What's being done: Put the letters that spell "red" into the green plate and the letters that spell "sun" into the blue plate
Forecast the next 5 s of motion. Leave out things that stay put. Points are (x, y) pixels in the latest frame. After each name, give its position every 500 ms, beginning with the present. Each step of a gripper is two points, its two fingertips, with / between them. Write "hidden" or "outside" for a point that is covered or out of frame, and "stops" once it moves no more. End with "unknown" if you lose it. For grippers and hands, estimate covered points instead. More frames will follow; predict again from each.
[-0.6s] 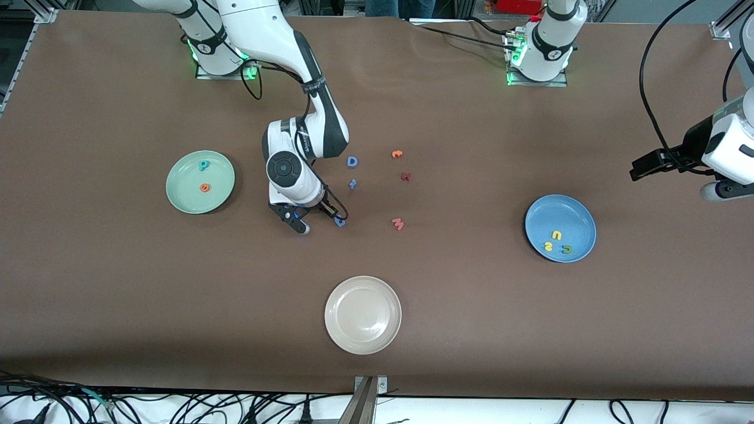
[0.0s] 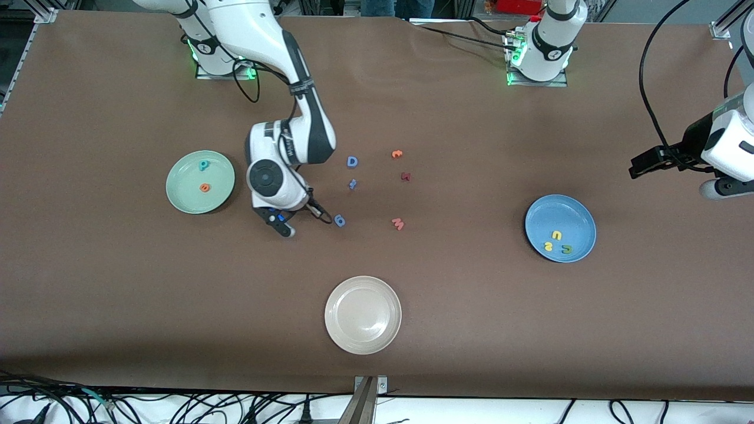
robot's right gripper: (305, 200)/(312, 206) (233, 189)/(242, 194) (178, 183)/(187, 187) (181, 176)/(189, 179) (183, 173)/(193, 177) (164, 173)/(191, 183) (132, 172)/(164, 182) (107, 168)/(141, 178) (82, 179)/(111, 189) (79, 188)/(107, 199) (69, 185)/(109, 190)

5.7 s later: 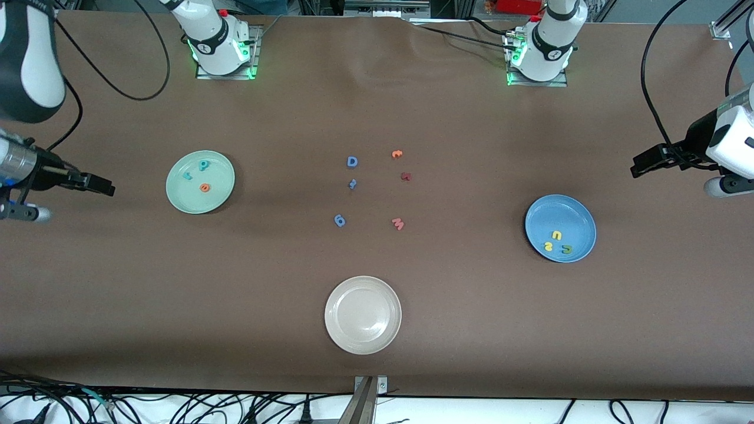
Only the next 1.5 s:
robot's right gripper: (77, 187)/(113, 193) (85, 180)/(123, 185) (45, 155)/(90, 161) (51, 161)/(95, 167)

